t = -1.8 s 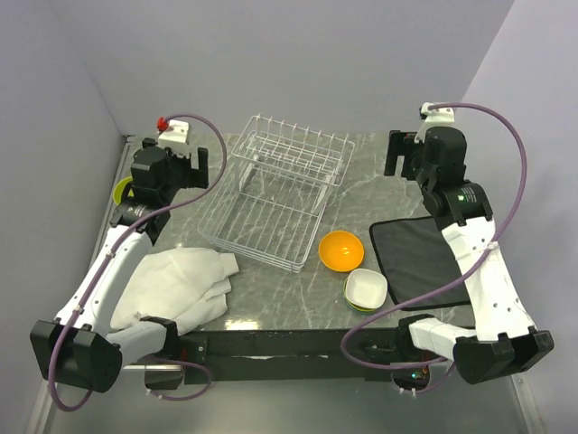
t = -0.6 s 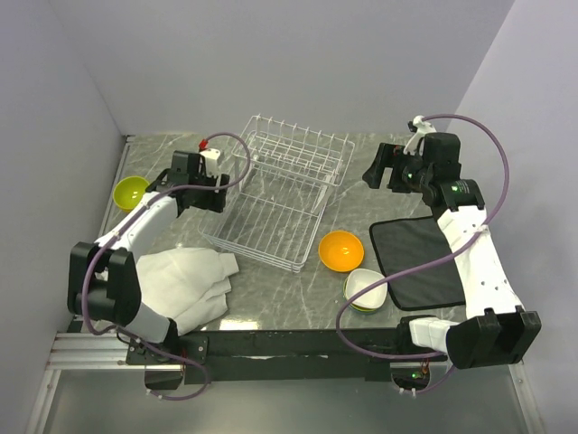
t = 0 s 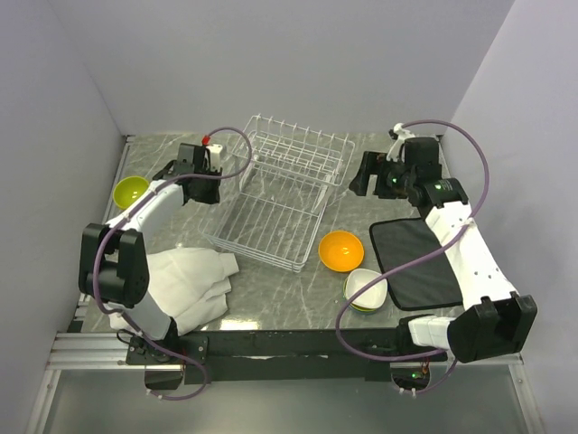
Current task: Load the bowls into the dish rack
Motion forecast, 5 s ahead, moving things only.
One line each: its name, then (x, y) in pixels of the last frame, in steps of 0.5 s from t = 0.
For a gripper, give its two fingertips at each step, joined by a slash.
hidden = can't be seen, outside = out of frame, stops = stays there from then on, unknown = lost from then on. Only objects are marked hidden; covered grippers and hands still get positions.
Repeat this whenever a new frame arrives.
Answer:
white wire dish rack: (277, 193) (280, 182) (280, 170) (290, 160) (293, 158) stops
robot's left gripper: (219, 199)/(219, 199) (220, 190)/(220, 190) (223, 186)/(223, 186) (239, 183)/(239, 183) (242, 181)/(242, 181) (245, 180)/(245, 180) (245, 181)/(245, 181) (239, 189)/(252, 190) (195, 177)/(217, 175) (151, 183)/(177, 179) (139, 194)/(165, 188)
robot's right gripper: (352, 185)/(378, 188) (349, 184)/(376, 186) (351, 177)/(378, 180) (352, 177)/(380, 179) (354, 185)/(381, 187) (355, 191)/(382, 192) (355, 196)/(383, 196) (346, 217)/(373, 211) (319, 250)/(339, 235) (319, 260)/(332, 248) (319, 267)/(332, 254)

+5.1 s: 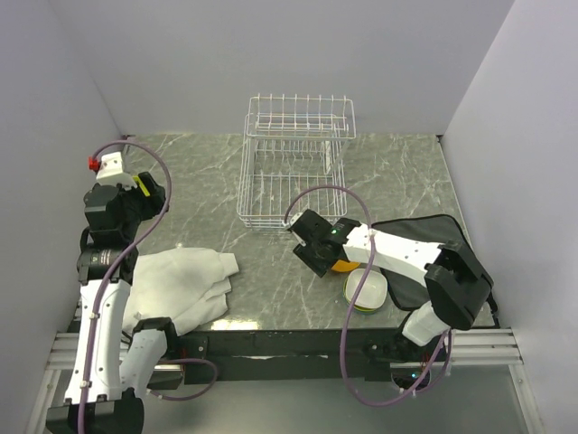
orange bowl: (340, 250) (340, 250) hidden (286, 176) (270, 91) (253, 83) (255, 83) (260, 91) (260, 102) stops
robot's left gripper: (136, 194)/(163, 187) (136, 197)/(163, 191) (139, 194)/(166, 189) (143, 173)/(169, 167) (162, 164)/(186, 158) (201, 169)/(224, 170) (197, 168)/(221, 170) (197, 168)/(221, 170) (197, 168)/(221, 170) (197, 166)/(221, 169) (194, 160)/(220, 164)
robot's right gripper: (320, 269)/(332, 255) (328, 268)/(332, 263) (325, 266)/(325, 266) (302, 231)/(302, 231) (267, 93)/(267, 93) (254, 84)/(254, 84) (257, 83)/(257, 83) (262, 90)/(262, 90) (262, 104)/(262, 104) (262, 108)/(265, 109) (269, 106)/(275, 106)

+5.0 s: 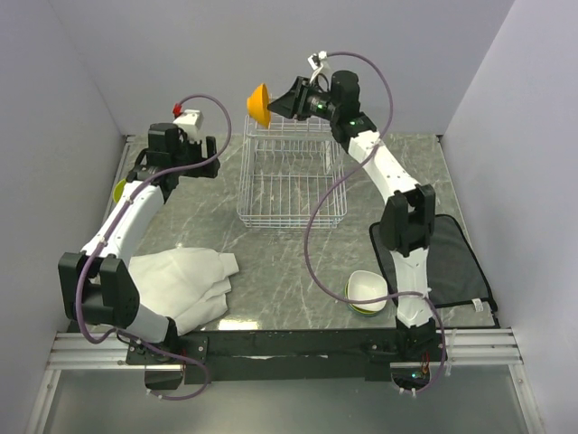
square green bowl with white inside: (366, 288) (366, 288) (366, 288) (366, 288) (366, 288) (367, 290) (369, 288) (365, 274) (351, 237) (317, 160) (297, 118)
robot's left gripper: (194, 161)/(220, 164) (168, 159)/(202, 162) (159, 174)/(194, 177) (150, 180)/(187, 184) (136, 182)/(174, 183) (138, 193)/(175, 194) (139, 196)/(176, 198) (136, 198)/(173, 198) (144, 189)/(179, 188) (173, 184)/(202, 186) (195, 195)/(221, 200)
robot's right gripper: (268, 106)/(274, 107) (316, 160)/(325, 155) (330, 241)/(343, 233) (320, 259)/(340, 255) (347, 284)/(364, 284) (348, 287)/(357, 287) (347, 286)/(354, 286) (350, 282)/(350, 282) (339, 238)/(339, 238) (319, 163)/(319, 163) (281, 99)/(281, 99)

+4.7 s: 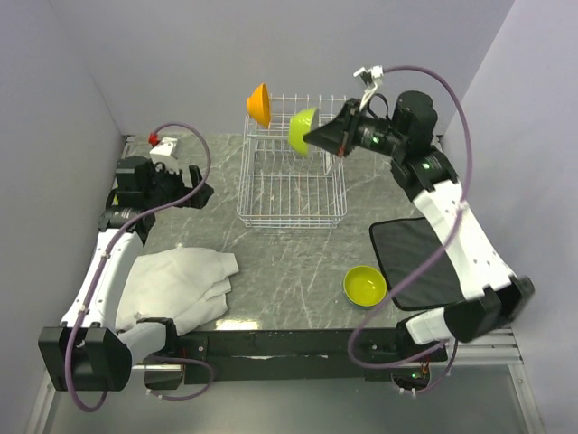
square green bowl with white inside: (304, 131) (293, 112) (282, 93) (277, 96) (274, 102) (276, 106) (279, 109) stops
robot's left gripper: (185, 184)/(212, 189) (197, 201)/(221, 207) (197, 198)/(221, 207) (202, 200)/(226, 210) (199, 200)/(223, 211) (198, 200)/(222, 211) (197, 202)/(221, 212) (197, 199)/(222, 210) (198, 196)/(222, 207) (196, 194)/(221, 204) (196, 192)/(221, 202)
robot's right gripper: (305, 135)/(305, 135) (276, 84)/(276, 84) (282, 85)/(282, 85) (279, 97)/(279, 97) (275, 105)/(275, 105) (275, 104)/(276, 104) (275, 105)/(277, 105) (284, 104)/(287, 104) (289, 90)/(292, 89) (286, 93)/(293, 90) (296, 100)/(303, 104)

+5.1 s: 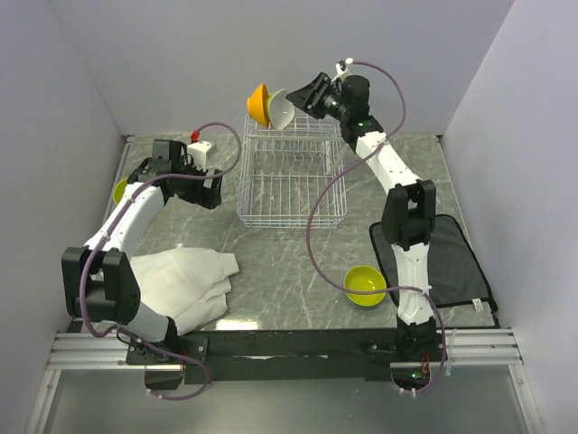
square green bowl with white inside: (281, 109) (281, 109) (281, 109) (281, 109) (281, 109) (280, 109) (280, 106) (284, 100) (279, 96) (275, 98) (273, 99)
robot's left gripper: (196, 192)/(221, 201) (199, 195)/(225, 203) (199, 198)/(224, 206) (200, 199)/(225, 207) stops
robot's right gripper: (286, 97)/(293, 103) (274, 86)/(280, 92) (271, 80)/(278, 87) (268, 83)/(279, 92) (266, 91)/(275, 98) (267, 99)/(271, 102) (270, 101)/(270, 101) (279, 97)/(279, 97) stops

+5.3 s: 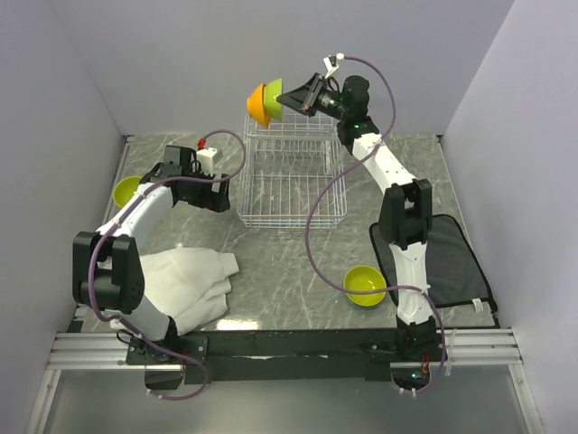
robot's left gripper: (205, 199)/(230, 207) (207, 201)/(231, 209) (213, 197)/(237, 207) (204, 188)/(230, 199) (188, 206)/(216, 219) (182, 212)/(211, 224) (164, 219)/(196, 230) (160, 224)/(192, 236) (160, 224)/(192, 236) (155, 224)/(188, 235) (155, 226)/(188, 237)
robot's right gripper: (278, 98)/(278, 98) (279, 104)/(279, 104) (283, 100)/(285, 104) (308, 94)/(318, 98) (337, 187)/(354, 175) (350, 259)/(364, 243) (342, 281)/(355, 264) (348, 297)/(358, 282) (350, 302)/(358, 289) (352, 304)/(357, 295) (353, 301)/(354, 300)

